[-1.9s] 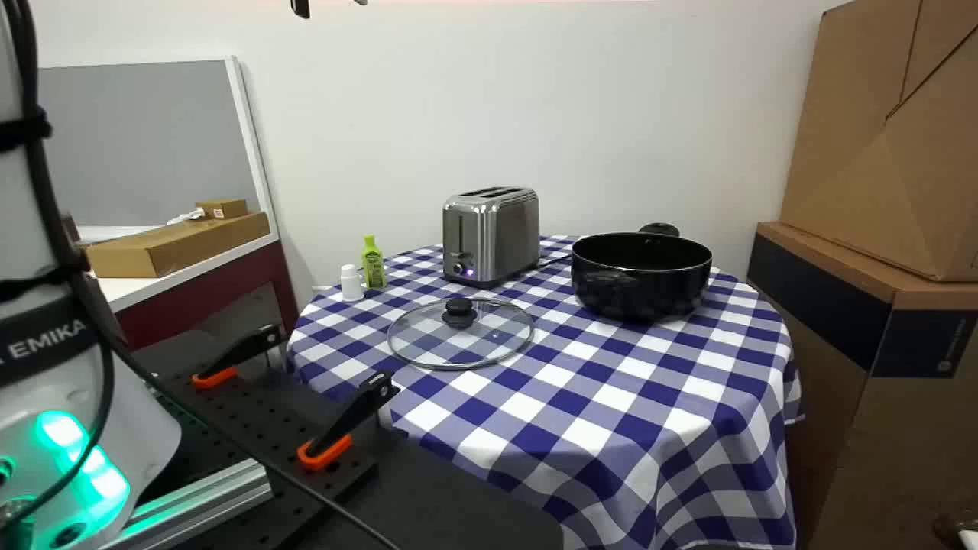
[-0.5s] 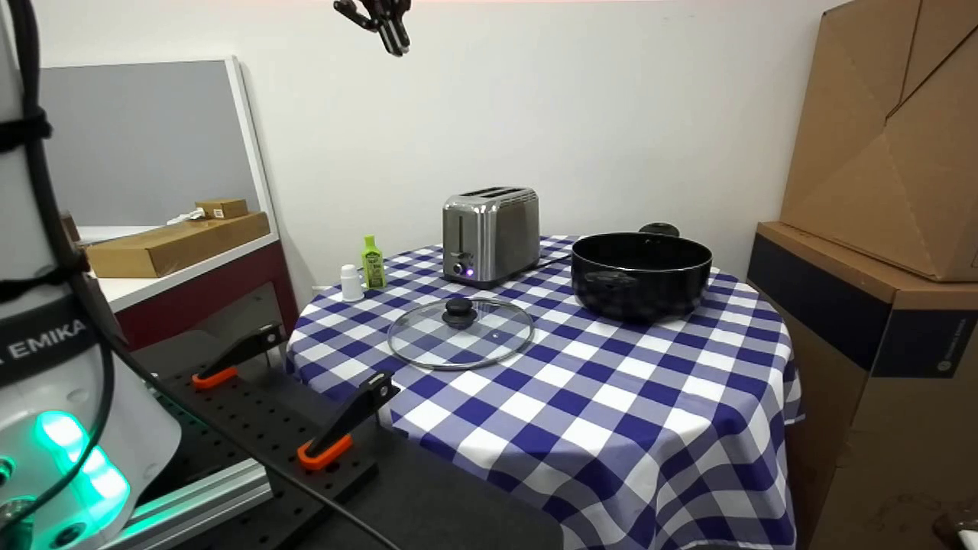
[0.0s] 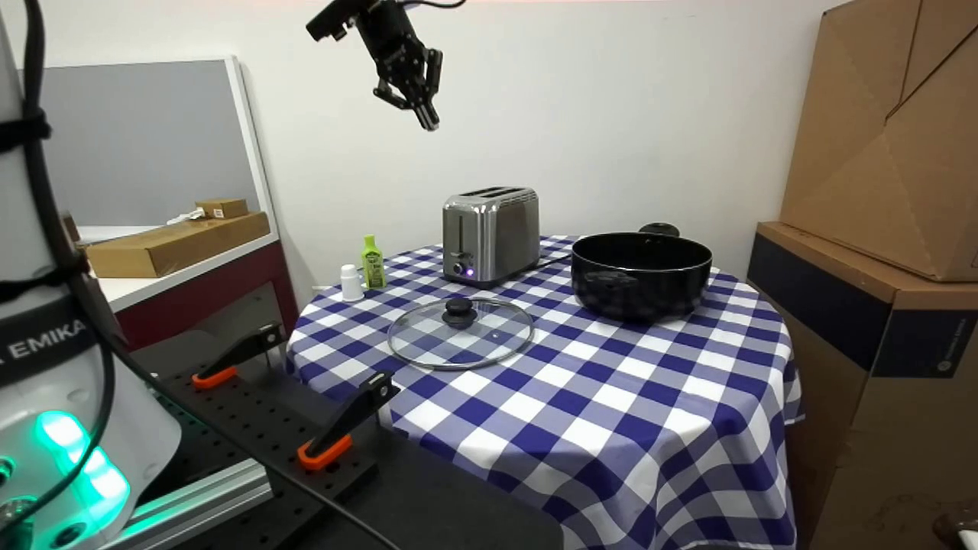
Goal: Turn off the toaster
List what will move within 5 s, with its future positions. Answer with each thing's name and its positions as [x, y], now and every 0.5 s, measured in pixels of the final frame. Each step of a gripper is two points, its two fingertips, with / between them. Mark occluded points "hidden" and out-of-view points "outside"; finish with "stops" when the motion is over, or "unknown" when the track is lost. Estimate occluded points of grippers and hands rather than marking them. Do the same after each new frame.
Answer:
gripper: [437, 130]/[436, 131] [452, 193]/[452, 193] [471, 224]/[471, 224] [464, 246]/[463, 246] [455, 269]/[454, 269] [457, 276]/[457, 276] stops

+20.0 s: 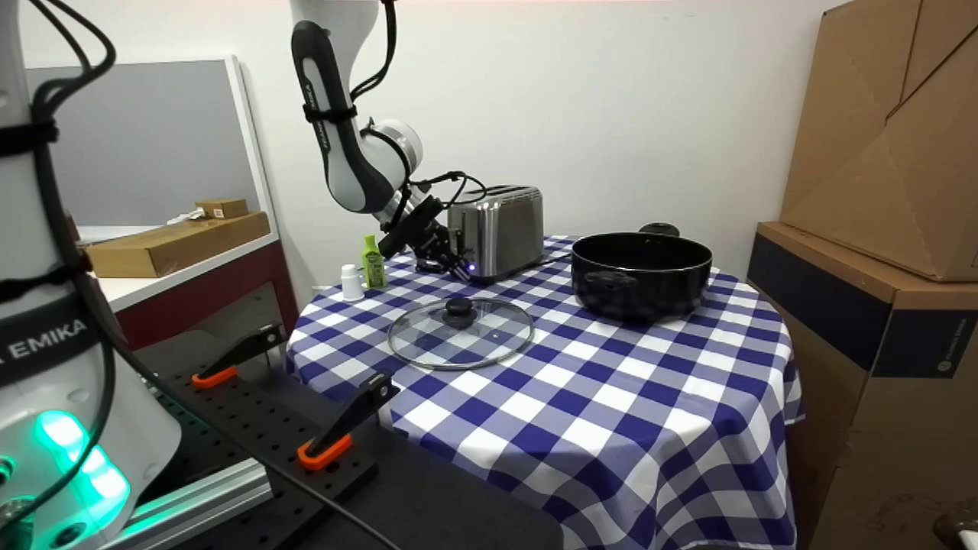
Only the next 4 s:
gripper: [466, 277]/[466, 277] [471, 274]/[470, 274] [469, 269]/[469, 270] [461, 274]/[461, 274] [461, 241]/[461, 241] [405, 177]/[405, 177] [379, 119]/[376, 120] [398, 84]/[372, 97] [413, 56]/[372, 72]

